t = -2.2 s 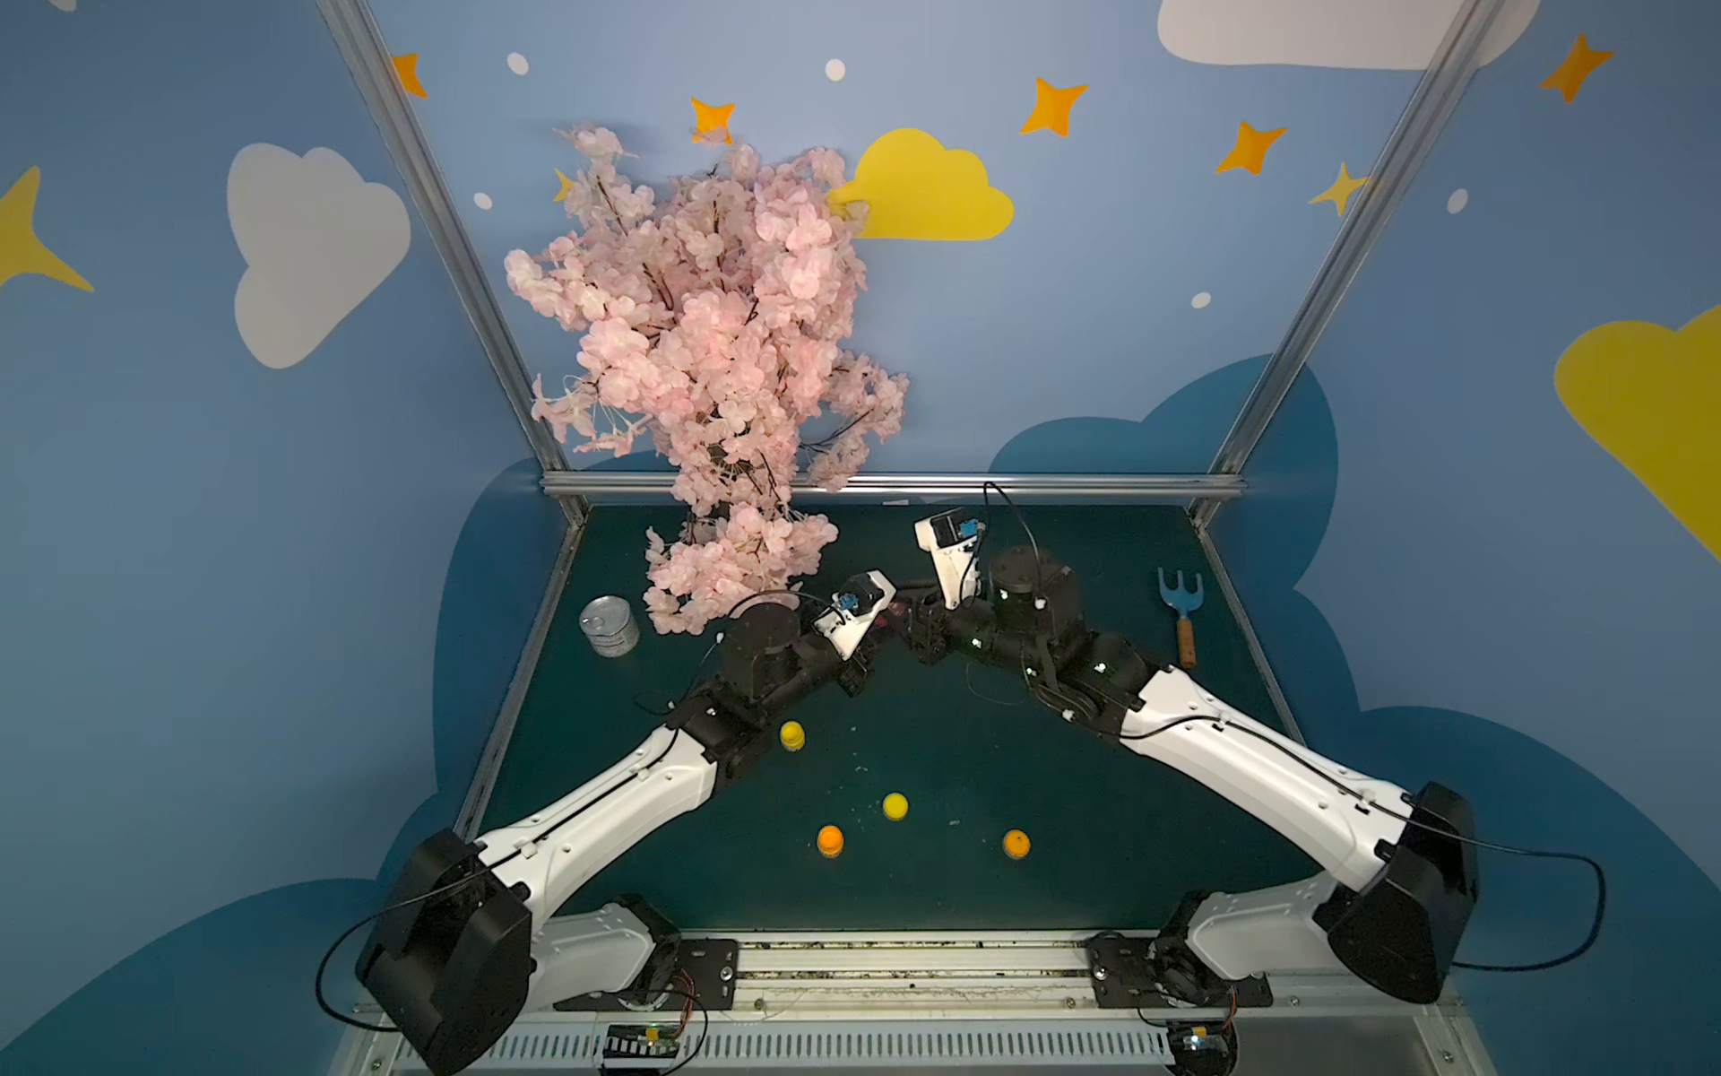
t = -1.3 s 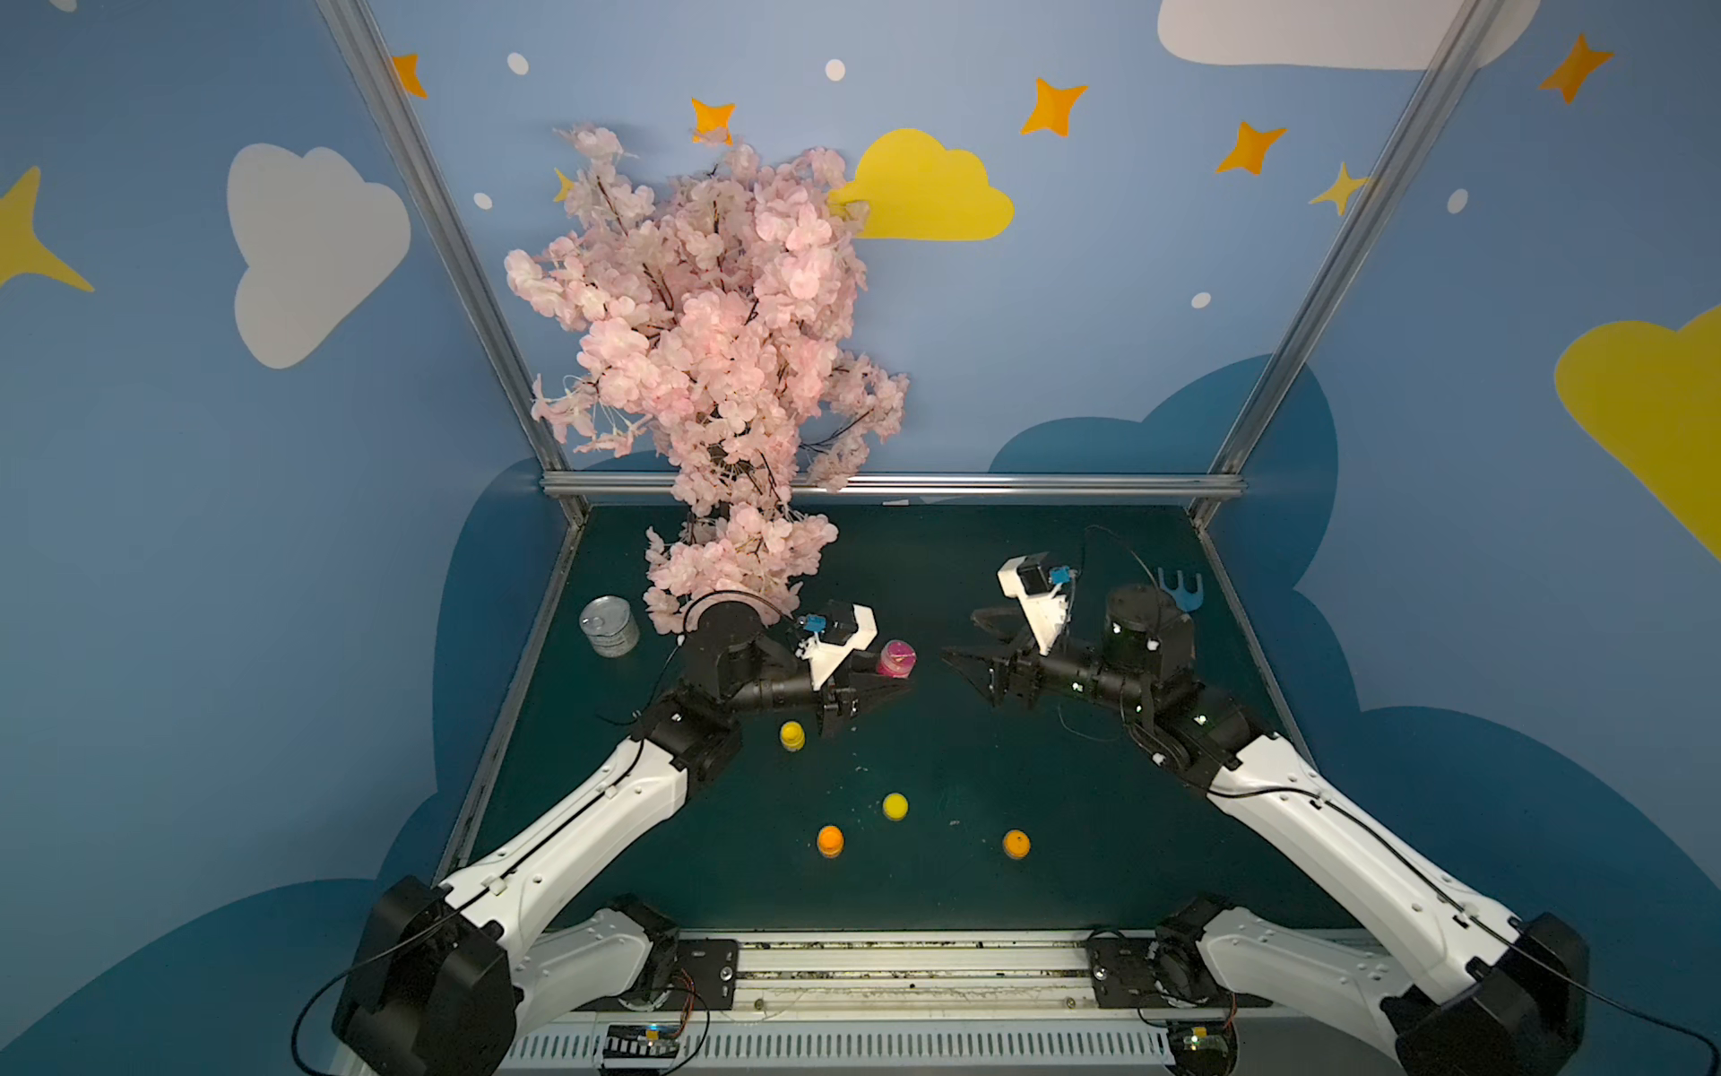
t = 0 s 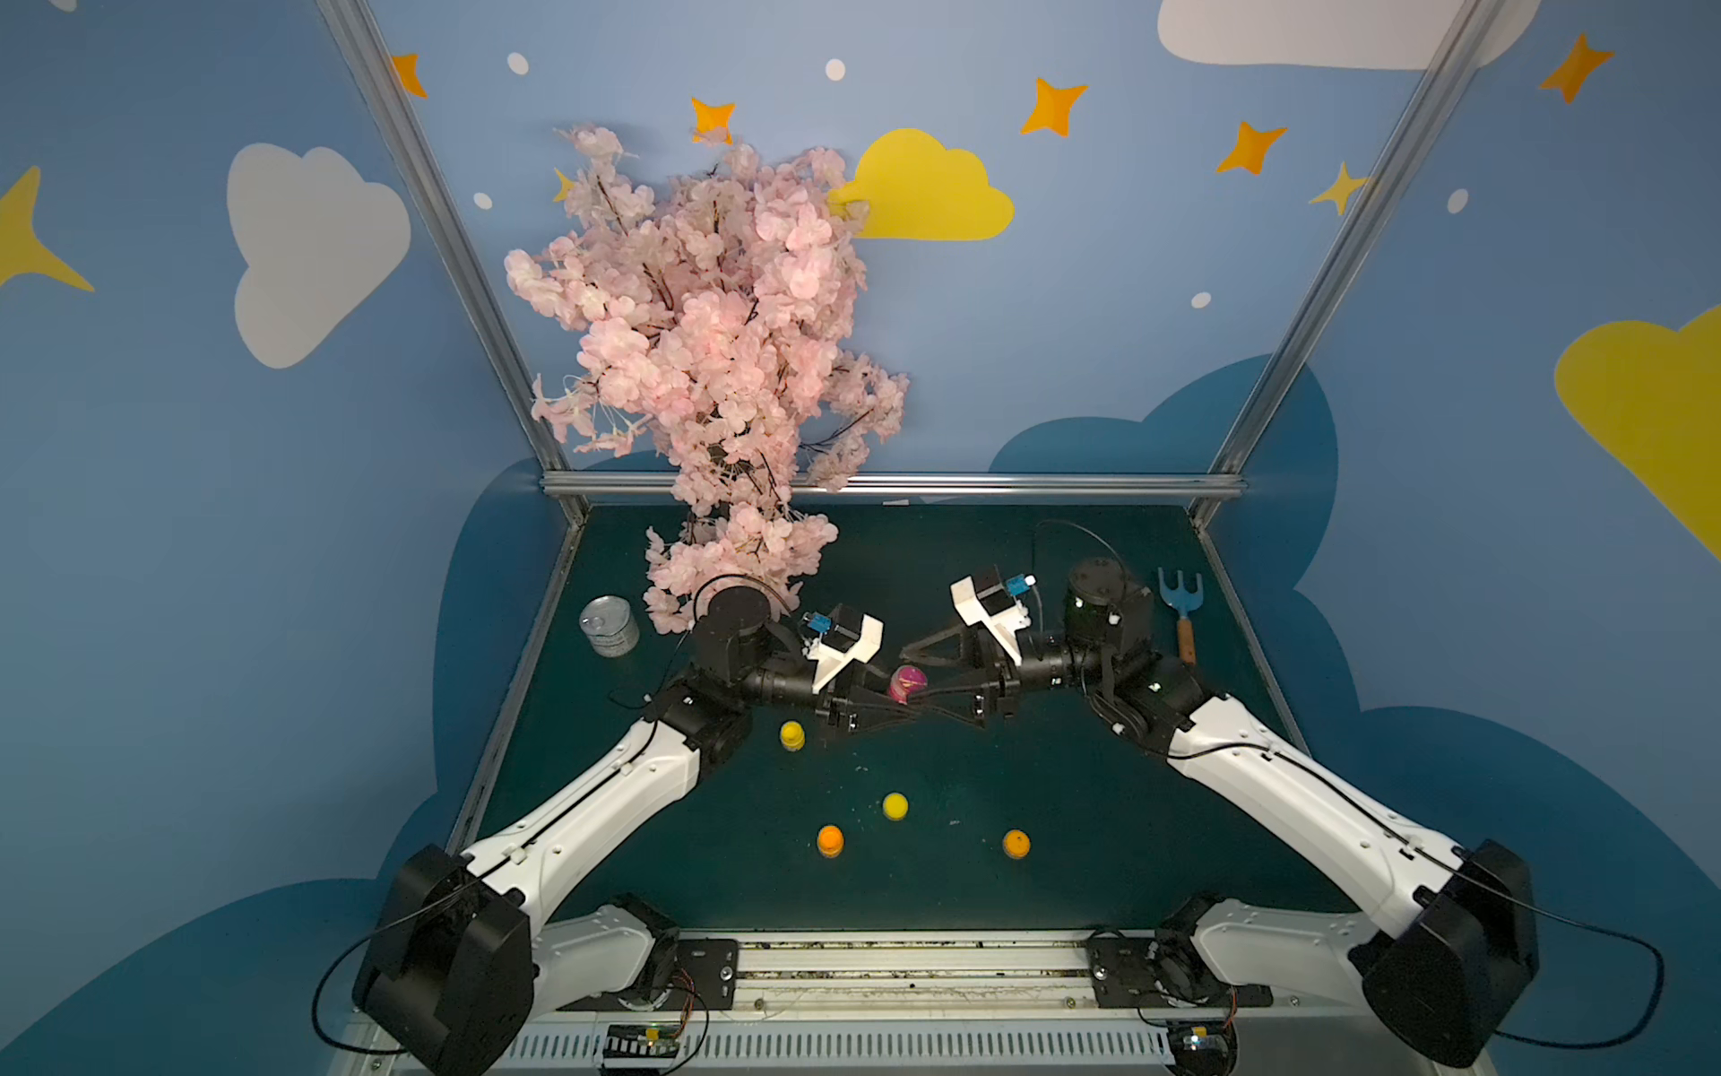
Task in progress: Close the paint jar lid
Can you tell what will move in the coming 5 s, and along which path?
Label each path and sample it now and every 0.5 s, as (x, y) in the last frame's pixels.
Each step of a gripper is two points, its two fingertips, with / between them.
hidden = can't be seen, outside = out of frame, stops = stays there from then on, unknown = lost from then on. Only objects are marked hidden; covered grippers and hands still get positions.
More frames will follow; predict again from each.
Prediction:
magenta paint jar with lid: (906, 686) (904, 683) (895, 654) hidden hidden (885, 635) (889, 659) (903, 692) (905, 697) (904, 694) (902, 682)
left gripper: (906, 681)/(909, 713) (906, 678)/(909, 710) (893, 648)/(904, 678) (899, 621)/(913, 645) (901, 613)/(917, 634) (884, 626)/(900, 648) (888, 653)/(900, 681) (903, 685)/(905, 717) (906, 690)/(909, 723) (906, 689)/(909, 721) (904, 677)/(909, 708)
right gripper: (901, 651)/(909, 699) (898, 662)/(904, 691) (890, 635)/(890, 664) (894, 606)/(892, 636) (898, 594)/(891, 628) (935, 612)/(905, 638) (957, 638)/(930, 677) (932, 645)/(929, 692) (904, 666)/(911, 705) (900, 672)/(905, 702) (897, 662)/(900, 691)

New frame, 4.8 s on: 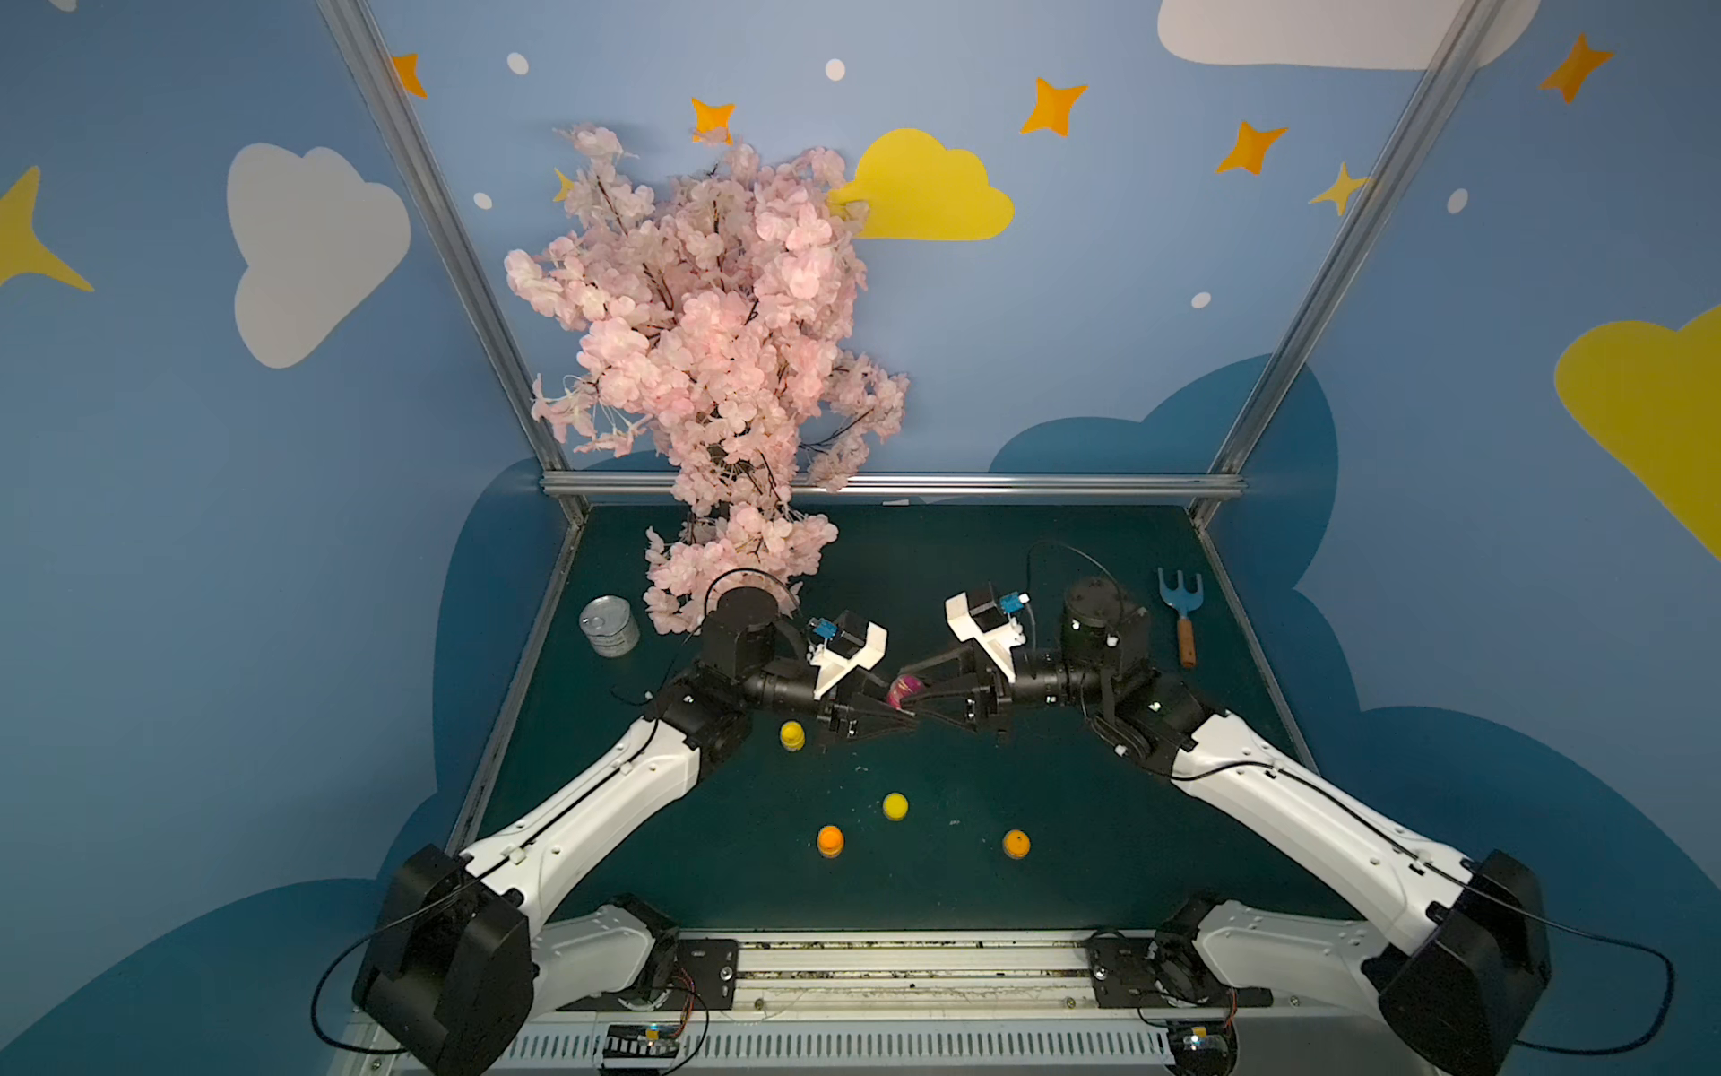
left gripper: (906, 689)/(909, 721) (901, 659)/(909, 689) (906, 621)/(920, 643) (906, 629)/(920, 651) (894, 648)/(906, 675) (896, 676)/(901, 707) (909, 702)/(906, 734) (908, 700)/(906, 732) (905, 691)/(907, 720) (899, 662)/(908, 689) (899, 650)/(911, 679)
right gripper: (898, 672)/(904, 702) (895, 646)/(895, 675) (904, 608)/(901, 635) (909, 616)/(898, 646) (934, 628)/(917, 666) (938, 650)/(929, 694) (916, 678)/(923, 719) (904, 684)/(909, 717) (898, 675)/(903, 705) (898, 648)/(899, 678) (910, 632)/(904, 657)

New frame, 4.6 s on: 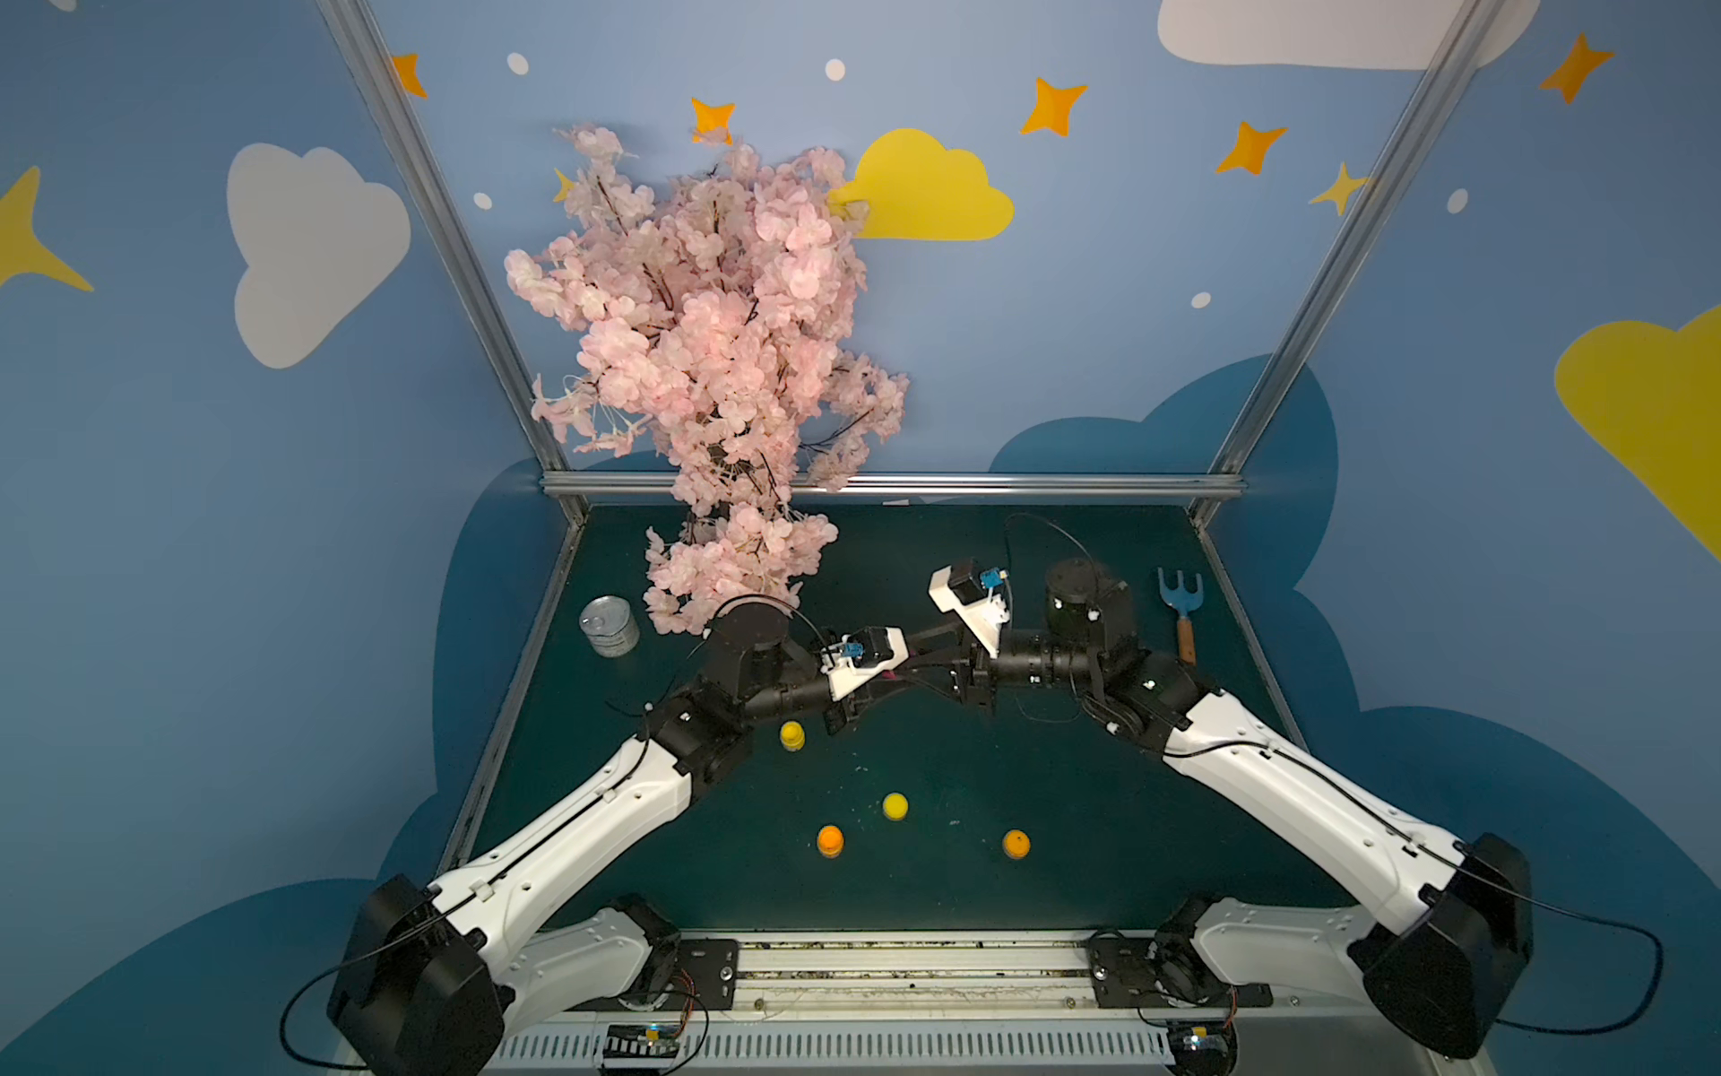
magenta paint jar with lid: (898, 664) (903, 661) (908, 657) (900, 682) (905, 717) (910, 727) (912, 727) (909, 726) (907, 724) (960, 678) (1019, 642)
left gripper: (898, 656)/(909, 683) (899, 649)/(911, 678) (901, 642)/(914, 673) (899, 668)/(910, 696) (907, 707)/(915, 737) (911, 717)/(917, 747) (912, 718)/(917, 748) (912, 716)/(917, 748) (907, 704)/(919, 755) (884, 682)/(912, 717) (904, 656)/(934, 679)
right gripper: (898, 643)/(898, 672) (913, 629)/(905, 653) (927, 616)/(913, 633) (967, 624)/(938, 638) (985, 659)/(967, 709) (946, 694)/(945, 751) (912, 703)/(913, 749) (904, 704)/(904, 736) (901, 702)/(901, 732) (958, 660)/(949, 686) (1019, 627)/(1007, 650)

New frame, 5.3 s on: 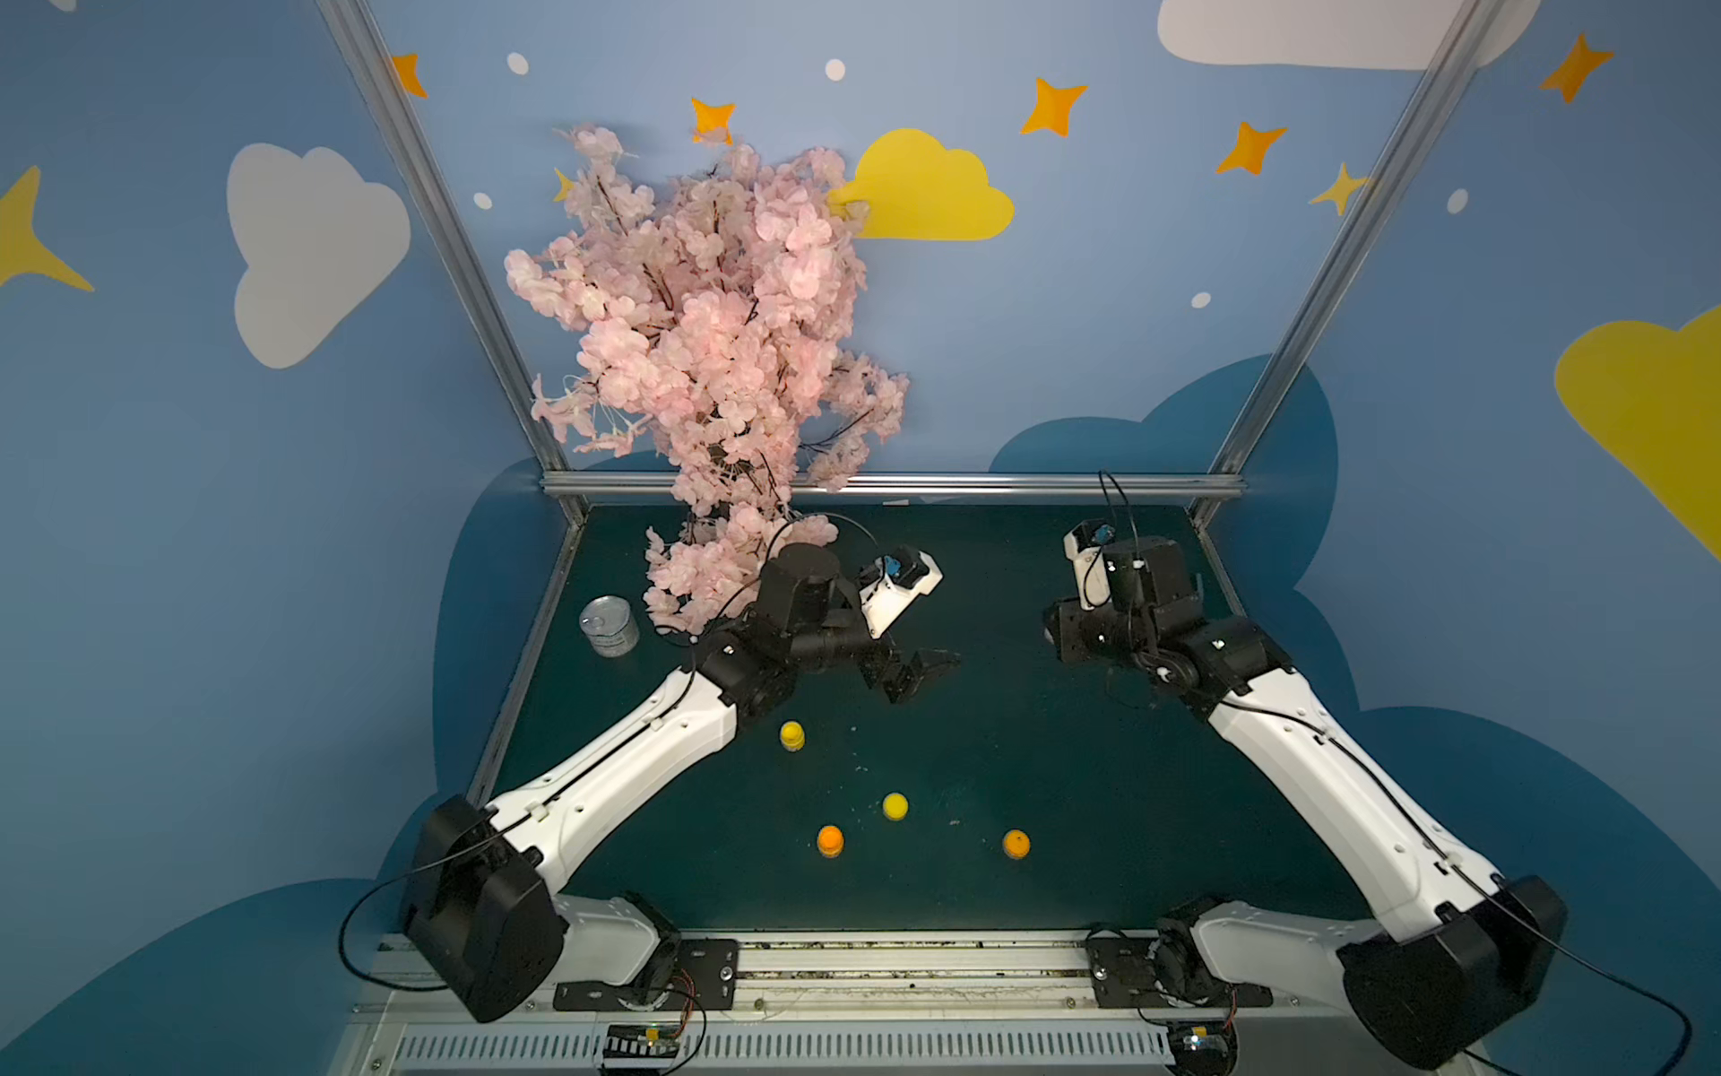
magenta paint jar with lid: (1054, 627) (1033, 638) (1008, 638) (1000, 621) stops
right gripper: (1054, 613)/(1043, 635) (1033, 624)/(1025, 648) (1006, 624)/(1003, 651) (995, 608)/(998, 635) (993, 605)/(998, 631) (989, 600)/(998, 627) (987, 597)/(1000, 624) (987, 595)/(1000, 626) (987, 593)/(1002, 630) (989, 584)/(998, 625) (992, 573)/(990, 613)

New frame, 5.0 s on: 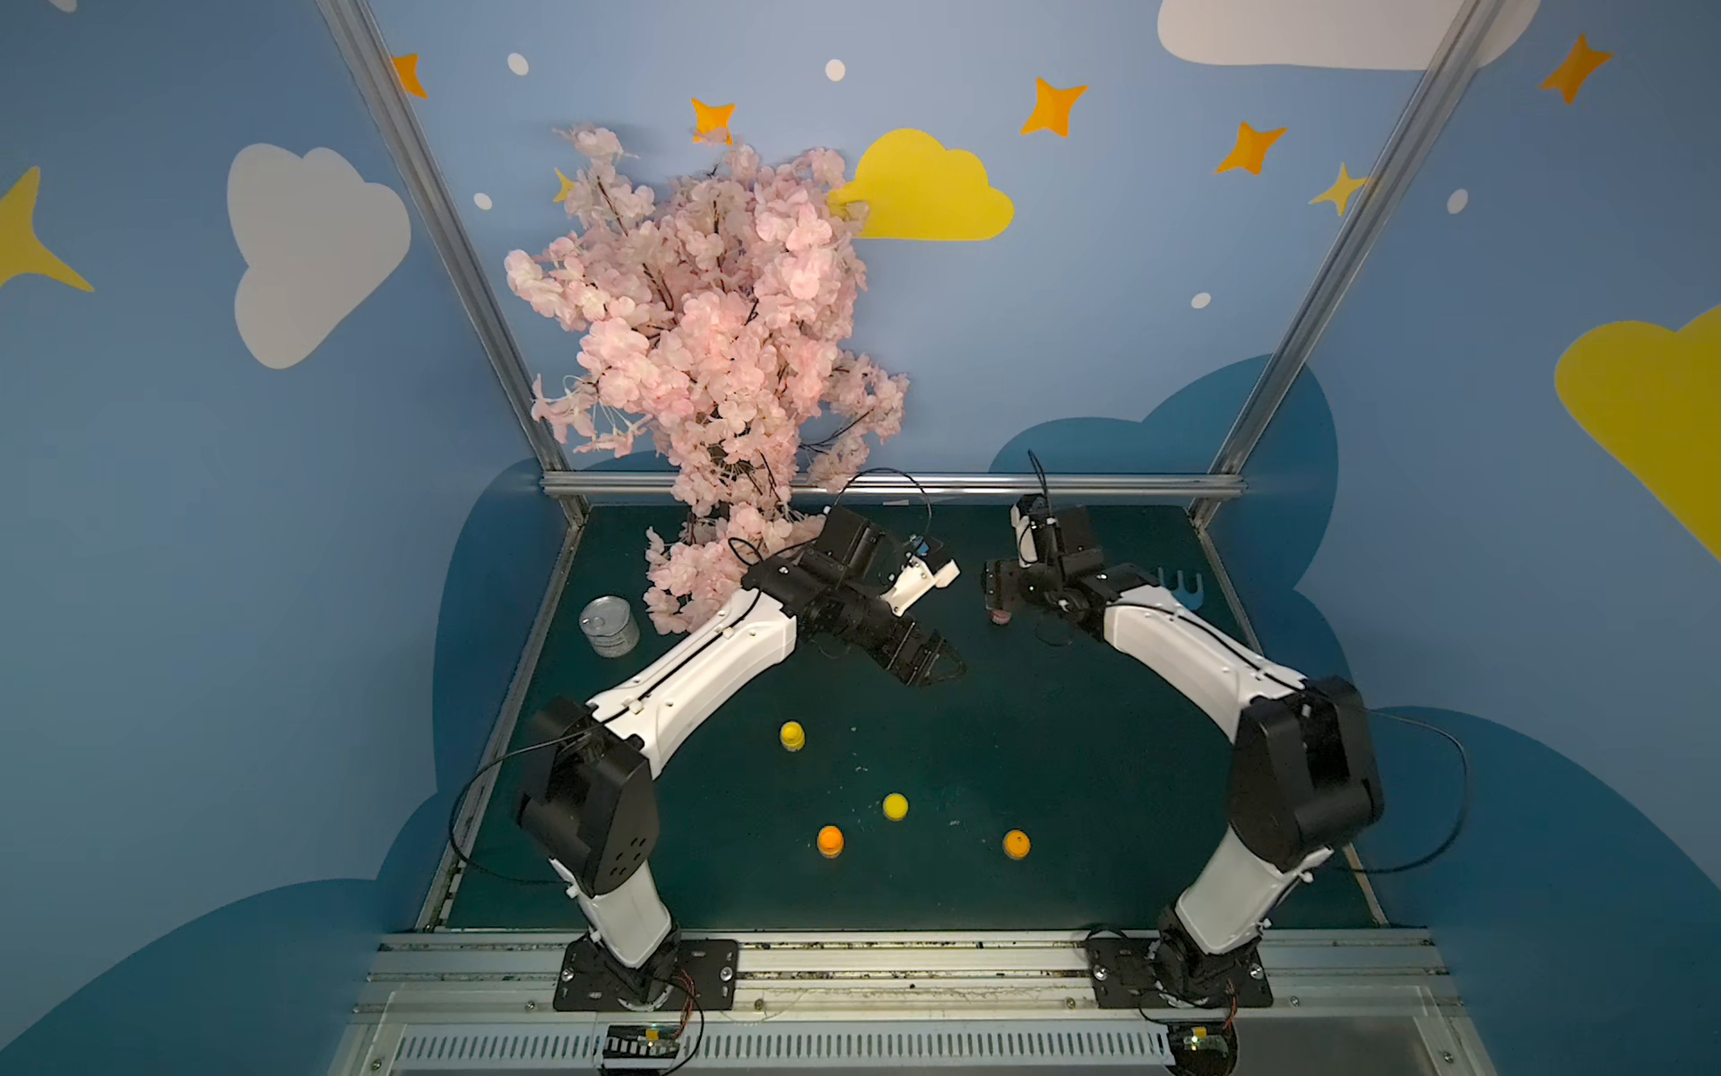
orange paint jar: (828, 842) (828, 842) (828, 842) hidden hidden hidden hidden hidden (943, 754) (924, 769) (907, 768)
left gripper: (949, 651)/(965, 672) (905, 715)/(932, 736) (755, 760)/(801, 785) (678, 774)/(737, 803) (664, 777)/(723, 804) (666, 779)/(725, 806) (678, 780)/(739, 809) (760, 768)/(807, 794) (845, 754)/(876, 784) (883, 746)/(906, 810) (886, 749)/(912, 798)
right gripper: (992, 573)/(990, 613) (989, 698)/(970, 718) (909, 811)/(898, 843) (837, 836)/(840, 876) (812, 829)/(820, 866) (815, 830)/(824, 861) (819, 831)/(827, 858) (885, 784)/(886, 814) (946, 740)/(941, 773) (930, 753)/(925, 785) (912, 752)/(912, 785)

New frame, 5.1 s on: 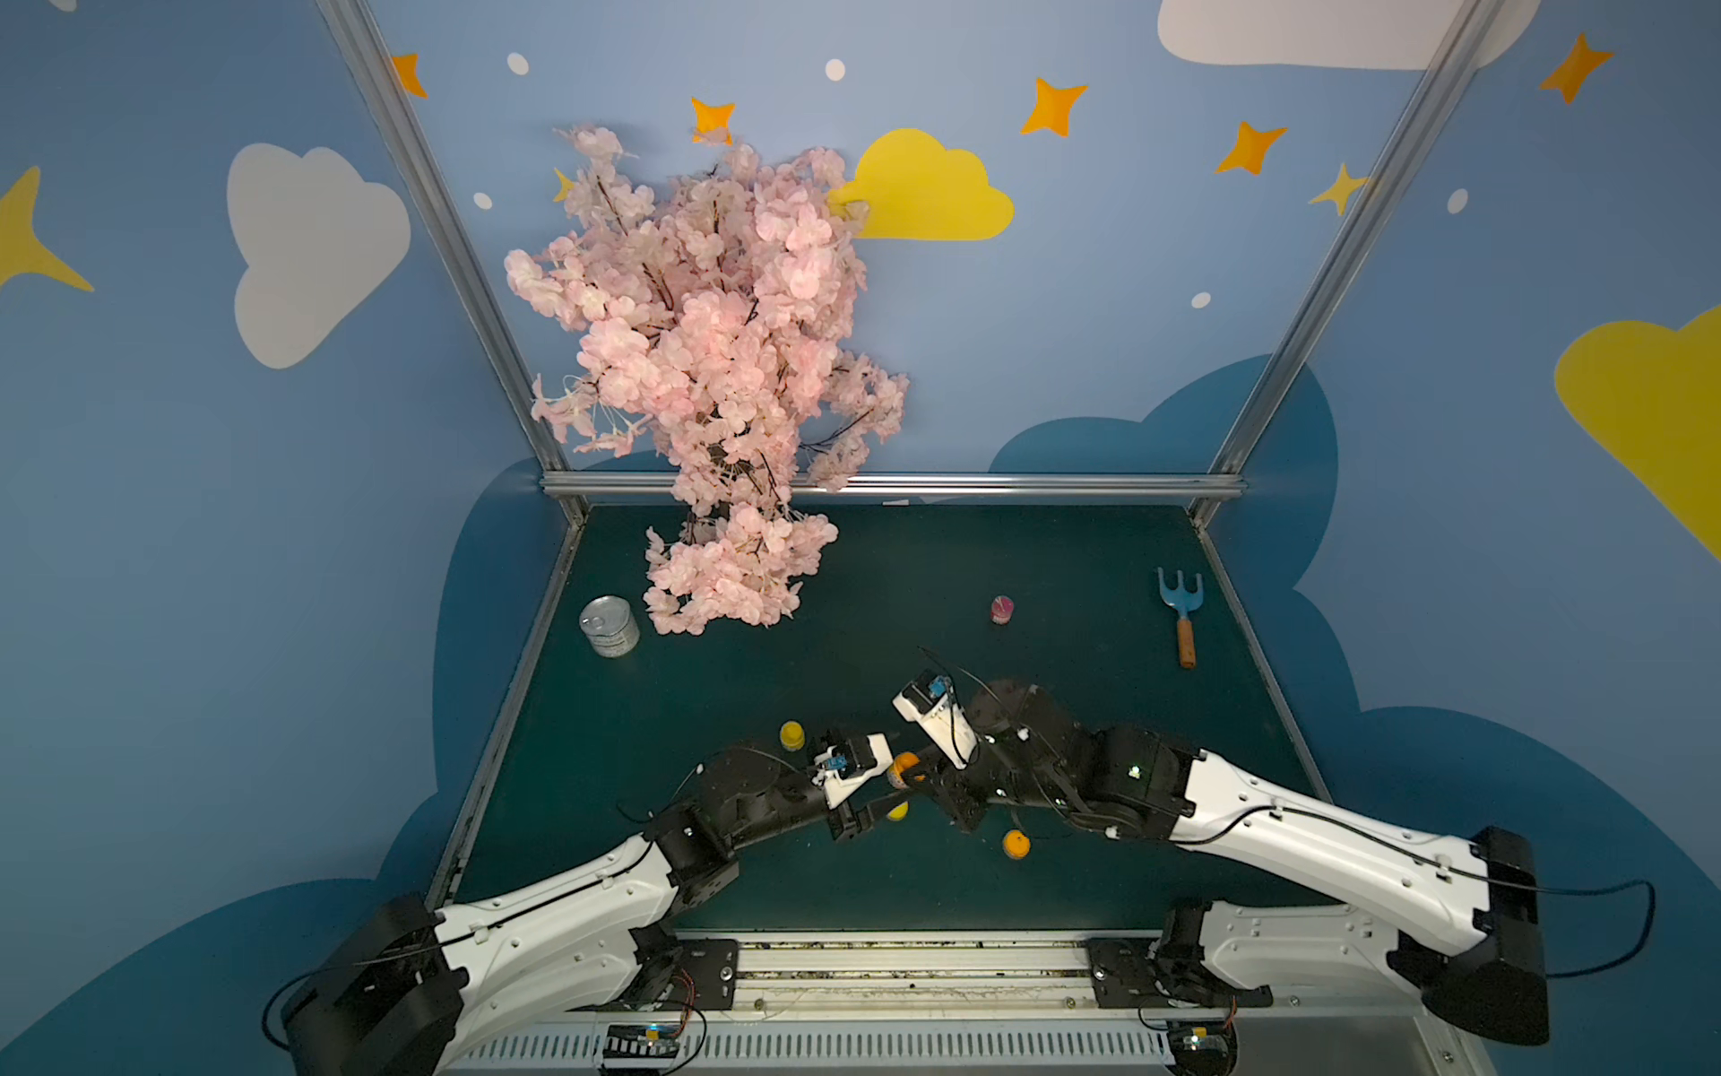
left gripper: (885, 748)/(917, 791) (885, 753)/(906, 780) (885, 751)/(904, 775) (883, 751)/(902, 775) (883, 751)/(901, 775) (883, 751)/(899, 776) (876, 756)/(892, 783) stops
right gripper: (909, 753)/(909, 785) (906, 745)/(906, 775) (904, 740)/(904, 772) (902, 740)/(902, 772) (905, 737)/(901, 776) (975, 744)/(961, 776) (1027, 788)/(1022, 825) (1003, 817)/(1016, 862) (990, 829)/(1014, 869) stops

